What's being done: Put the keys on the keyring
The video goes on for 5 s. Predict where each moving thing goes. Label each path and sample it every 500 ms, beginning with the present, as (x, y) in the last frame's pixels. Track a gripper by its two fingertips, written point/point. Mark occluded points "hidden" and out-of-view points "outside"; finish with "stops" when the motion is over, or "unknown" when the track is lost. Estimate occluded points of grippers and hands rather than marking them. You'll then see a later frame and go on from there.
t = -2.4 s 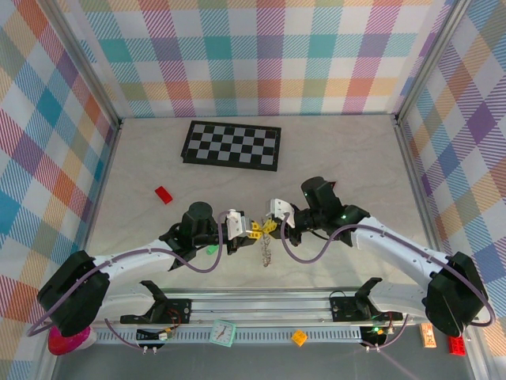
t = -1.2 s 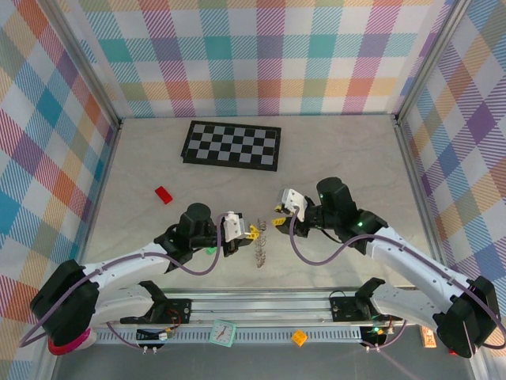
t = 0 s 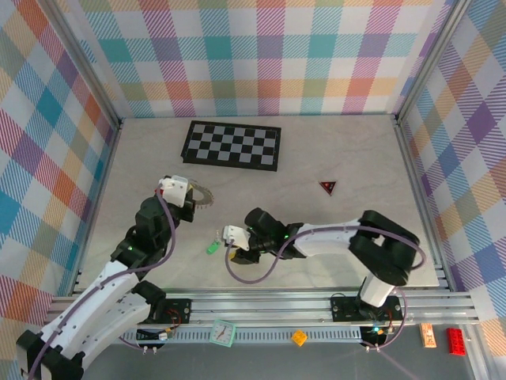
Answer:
large metal ring with keyrings: (198, 195) (191, 199) (189, 202) (199, 204) (216, 209) (231, 216) (233, 218) (235, 218) (236, 219) (239, 222) (241, 227)
key with green tag: (214, 245) (214, 245) (213, 245) (229, 247) (249, 245) (261, 247) (262, 250) (263, 252) (265, 250) (260, 241) (261, 233)
robot's left gripper: (187, 184)/(187, 184) (175, 187)/(175, 187) (175, 187)/(175, 187) (178, 189)/(178, 189) (209, 198)/(209, 198) (228, 208)/(228, 208) (229, 208)/(229, 208) (230, 209)/(230, 209) (230, 209)/(230, 209) (236, 214)/(236, 214) (239, 219)/(239, 219)
robot's right gripper: (231, 255)/(232, 246) (214, 248)/(215, 239) (214, 246)/(214, 241) (224, 245)/(224, 245) (254, 239)/(254, 239) (265, 245)/(265, 245) (265, 249)/(267, 247) (267, 249)/(268, 248) (268, 249)/(268, 249) (260, 237)/(260, 237) (263, 238)/(263, 238)

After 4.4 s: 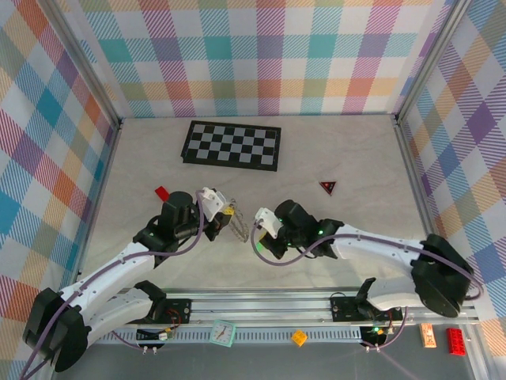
large metal ring with keyrings: (238, 221) (241, 226) (244, 232) (247, 237) (250, 243) stops
key with green tag: (260, 242) (261, 235) (262, 228) (262, 222) (261, 226) hidden hidden hidden hidden hidden hidden
robot's left gripper: (233, 212)/(233, 212) (238, 218)/(238, 218) (243, 224)/(243, 224) (246, 231)/(246, 231) (248, 234)/(248, 234) stops
robot's right gripper: (261, 239)/(261, 239) (262, 238)/(262, 238) (263, 227)/(263, 227) (261, 216)/(261, 216) (260, 225)/(260, 225) (256, 229)/(256, 229) (256, 230)/(256, 230) (256, 230)/(256, 230) (257, 234)/(257, 234) (260, 237)/(260, 227) (262, 233)/(262, 226)

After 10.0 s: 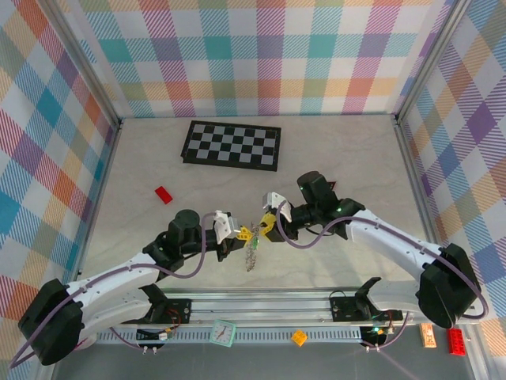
key with green tag: (255, 240) (255, 237) (256, 239) (257, 241) (258, 243) (257, 243) (256, 244) (259, 242) hidden (263, 232) (261, 233)
robot's right gripper: (261, 234)/(261, 226) (255, 233)/(255, 230) (257, 234)/(257, 234) (257, 236)/(257, 236) (258, 239)/(258, 235) (257, 240)/(257, 233) (256, 238)/(256, 232) (257, 238)/(257, 238) (258, 236)/(258, 236) (257, 238)/(257, 234) (264, 240)/(264, 232)

